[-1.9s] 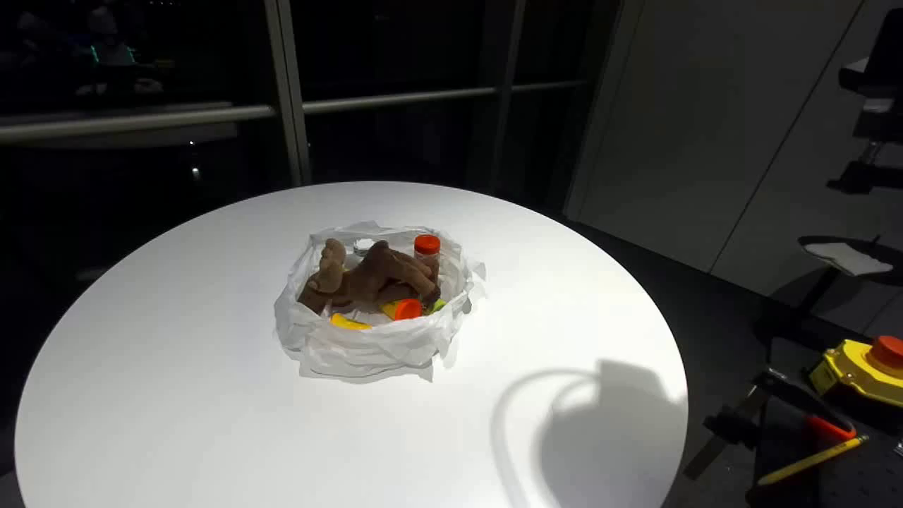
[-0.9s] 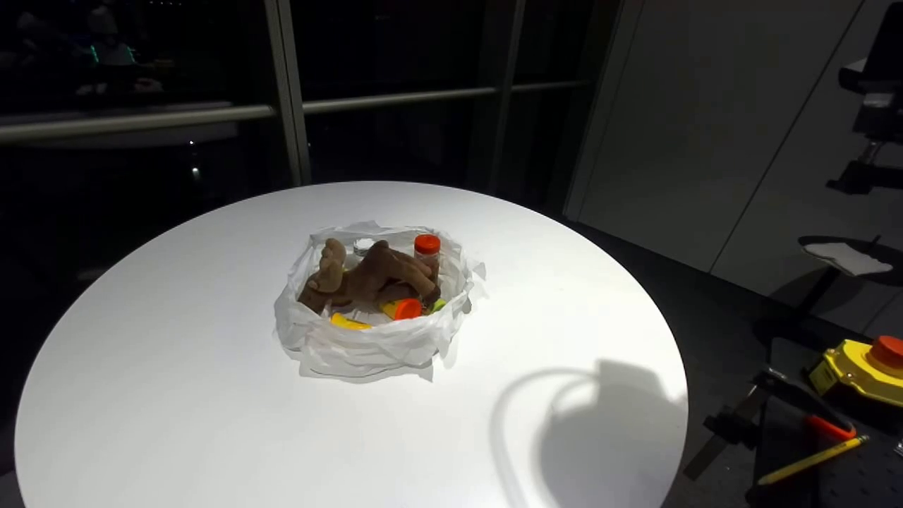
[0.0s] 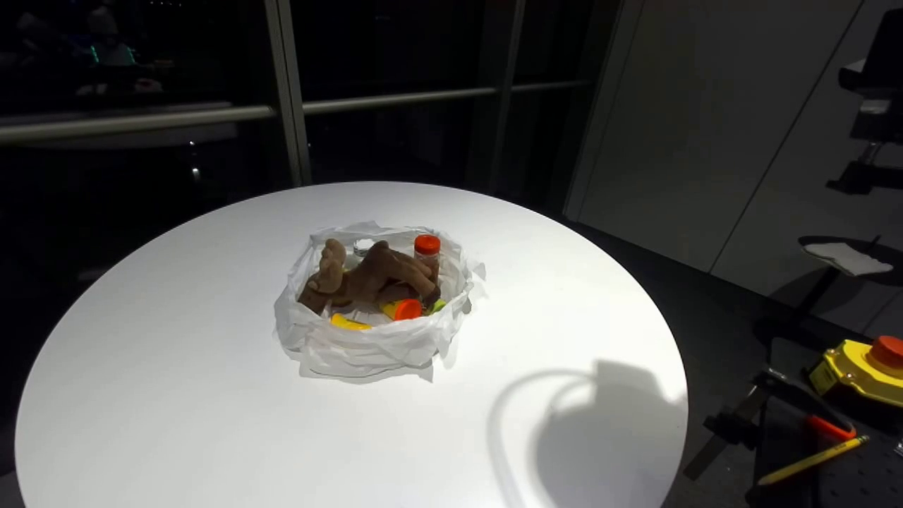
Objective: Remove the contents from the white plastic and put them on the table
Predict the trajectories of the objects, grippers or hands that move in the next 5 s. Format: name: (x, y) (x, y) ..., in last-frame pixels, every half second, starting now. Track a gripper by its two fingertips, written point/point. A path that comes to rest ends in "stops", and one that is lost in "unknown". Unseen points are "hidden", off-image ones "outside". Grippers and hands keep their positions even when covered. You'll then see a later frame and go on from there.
brown plush moose: (370, 279) (370, 279) (370, 279) (370, 279) (370, 279) (370, 279) (370, 279) (372, 281) (387, 252) (450, 208) (535, 212)
gripper: (896, 110)/(867, 136) (783, 164)/(749, 194) (605, 228)/(552, 264) (473, 254)/(419, 288) (434, 236)/(391, 268) (416, 243)/(378, 276) (403, 249)/(375, 278) (396, 261)/(388, 273) (413, 242)/(408, 246) (476, 190)/(470, 192) (569, 203)/(562, 203)

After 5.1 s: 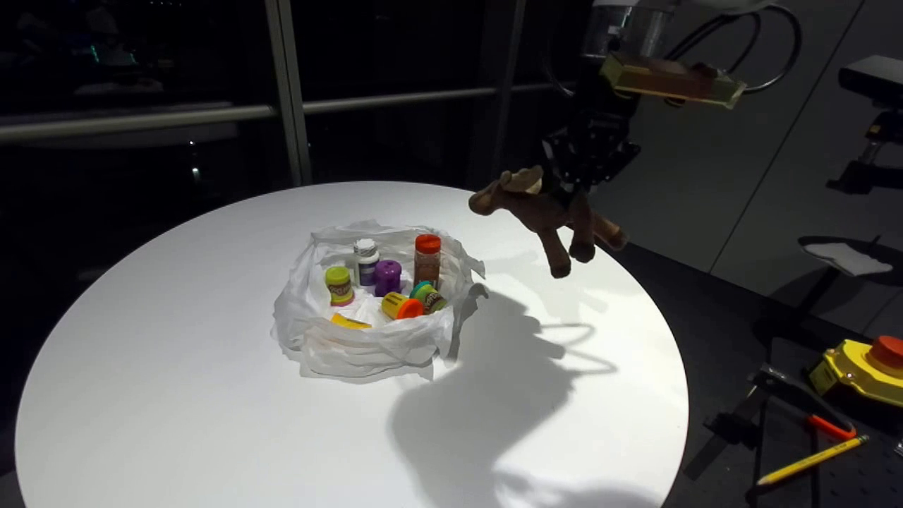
brown plush moose: (547, 214) (572, 253) (559, 288) stops
gripper: (577, 209)/(570, 208) (597, 248)/(589, 248) (601, 247)/(562, 244) (630, 236)/(575, 241) (618, 197)/(556, 205) (622, 199)/(561, 208) (622, 199)/(561, 208) (587, 204)/(526, 210) (510, 220)/(447, 224) (471, 232)/(414, 232) (457, 242)/(404, 243)

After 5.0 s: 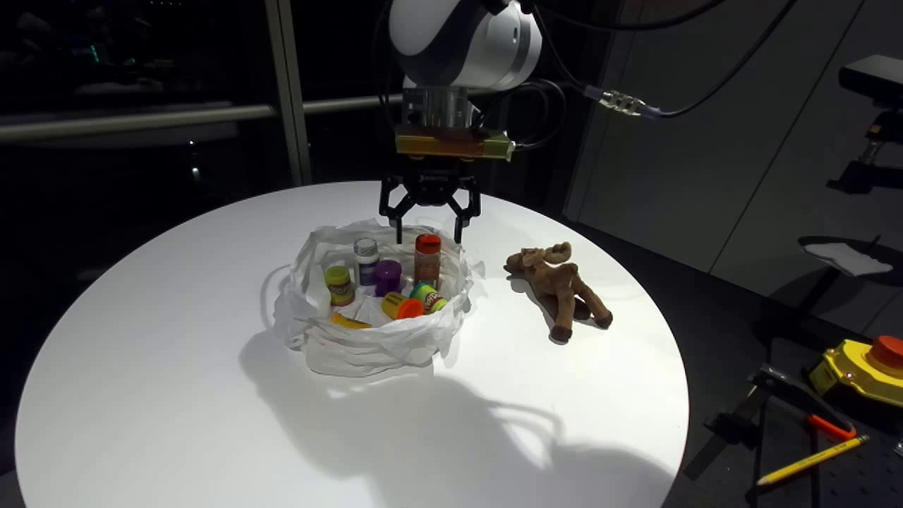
spice bottle with red cap: (426, 262) (425, 262) (422, 261) (416, 247) (440, 205) (490, 217) (504, 248) (499, 257) stops
gripper: (457, 242)/(404, 243) (450, 248)/(401, 250) (435, 251)/(409, 251) (431, 237)/(404, 237) (458, 179)/(429, 176) (508, 204)/(479, 202) (520, 239)/(493, 238) (515, 247)/(490, 243) (522, 235)/(480, 227) (492, 183)/(439, 176) (450, 206)/(393, 214)

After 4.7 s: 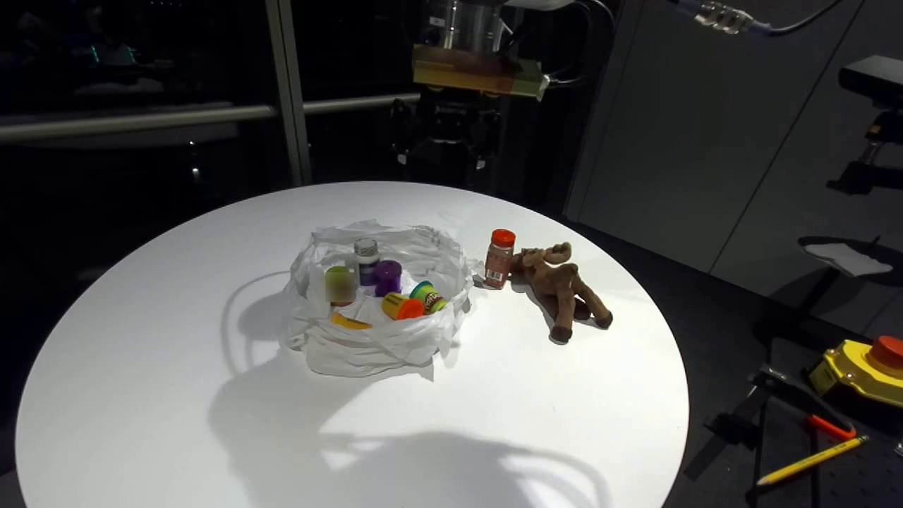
purple plastic container: (388, 278) (388, 278) (388, 278) (388, 278) (388, 278) (387, 277) (384, 276) (385, 277) (386, 277) (386, 273) (385, 247)
gripper: (467, 183)/(410, 181) (441, 221)/(389, 233) (432, 243)/(387, 260) (422, 256)/(379, 275) (421, 265)/(383, 285) (404, 276)/(389, 284) (407, 271)/(382, 286) (412, 261)/(373, 283) (412, 259)/(375, 279) (403, 266)/(382, 277) (400, 241)/(378, 251)

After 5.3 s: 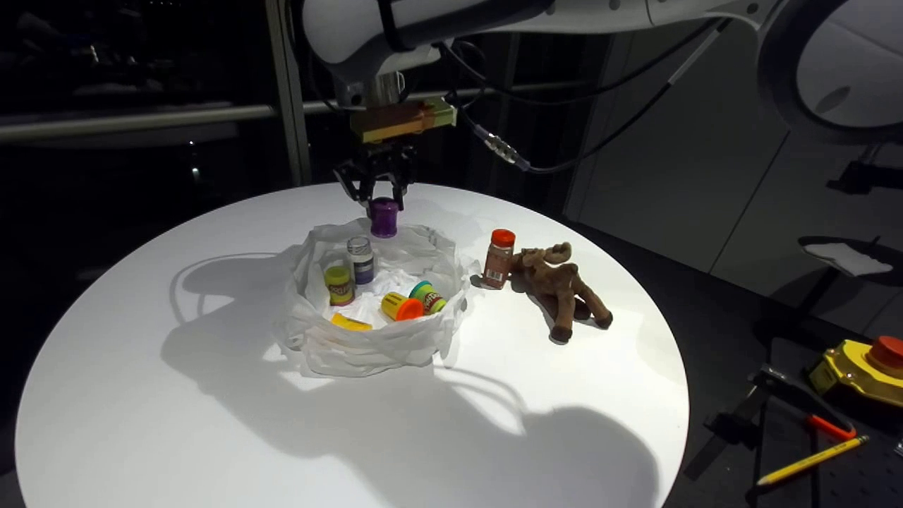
purple plastic container: (384, 217) (369, 207) (400, 224) (439, 248) (487, 279) (531, 314) (558, 343) (566, 349) stops
gripper: (401, 209)/(377, 218) (388, 197)/(360, 204) (417, 215)/(388, 222) (458, 238)/(428, 246) (502, 268)/(472, 276) (557, 301)/(527, 308) (582, 333)/(550, 338) (608, 272)/(556, 275) (596, 213)/(539, 216) (515, 194)/(453, 195) (447, 210)/(382, 215)

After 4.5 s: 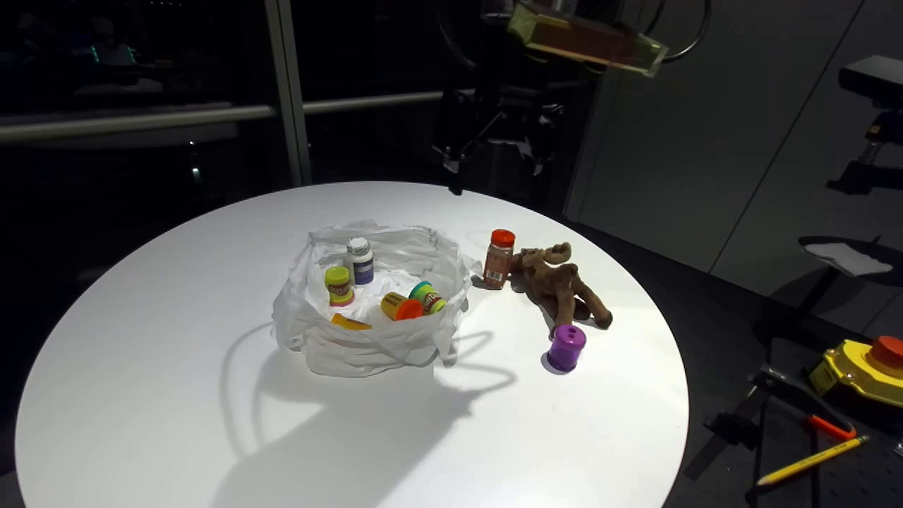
white pill bottle with blue label: (361, 261) (361, 261) (361, 261) (361, 261) (361, 261) (361, 261) (361, 261) (361, 261) (361, 261) (363, 261) (355, 240)
gripper: (521, 192)/(460, 193) (449, 209)/(383, 213) (440, 211)/(375, 217) (440, 217)/(377, 227) (415, 224)/(358, 240) (401, 235)/(347, 246) (396, 236)/(344, 244) (392, 234)/(342, 242) (381, 245)/(350, 250) (376, 248)/(353, 253) (369, 223)/(344, 227)

